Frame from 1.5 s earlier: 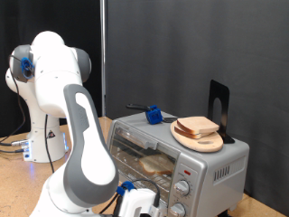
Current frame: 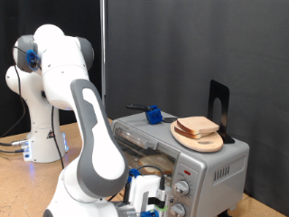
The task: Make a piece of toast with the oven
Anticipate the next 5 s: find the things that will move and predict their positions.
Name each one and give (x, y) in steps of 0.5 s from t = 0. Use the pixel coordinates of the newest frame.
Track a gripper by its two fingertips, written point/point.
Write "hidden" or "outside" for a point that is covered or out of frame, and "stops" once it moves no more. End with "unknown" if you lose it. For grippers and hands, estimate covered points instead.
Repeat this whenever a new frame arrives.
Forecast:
gripper: outside/(170, 202) outside/(177, 202) outside/(177, 201) outside/(176, 206) (175, 215)/(176, 211) (175, 214)/(176, 210) (176, 214)/(175, 210) (176, 214)/(175, 210) (176, 215)/(175, 211) outside/(176, 213) outside/(172, 208)

